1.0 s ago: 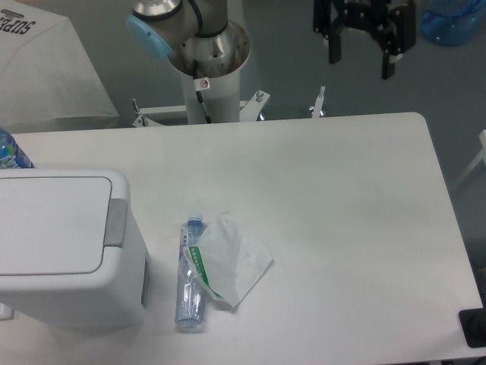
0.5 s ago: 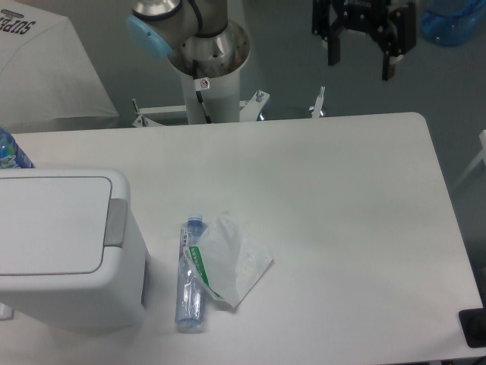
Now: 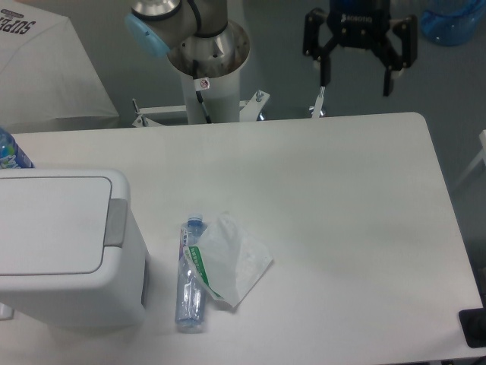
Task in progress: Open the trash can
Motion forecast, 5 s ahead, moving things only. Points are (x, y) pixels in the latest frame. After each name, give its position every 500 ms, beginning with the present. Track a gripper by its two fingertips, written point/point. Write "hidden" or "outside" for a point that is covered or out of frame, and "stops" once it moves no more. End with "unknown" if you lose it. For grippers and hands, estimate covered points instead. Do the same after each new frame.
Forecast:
gripper: (381, 92)/(324, 85) (355, 111)/(291, 110) (280, 177)/(217, 175) (225, 211)/(161, 208) (204, 221)/(142, 221) (188, 226)/(126, 226) (185, 227)/(125, 227) (184, 227)/(124, 227) (179, 227)/(118, 227) (180, 230)/(120, 230) (180, 231)/(120, 231)

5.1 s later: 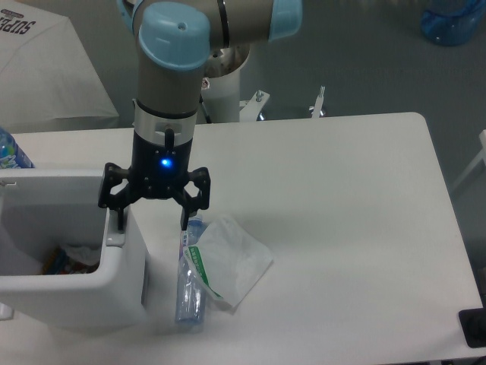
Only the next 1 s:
gripper: (180, 231)/(120, 232) (180, 231)/(120, 231) (223, 221)/(152, 221)

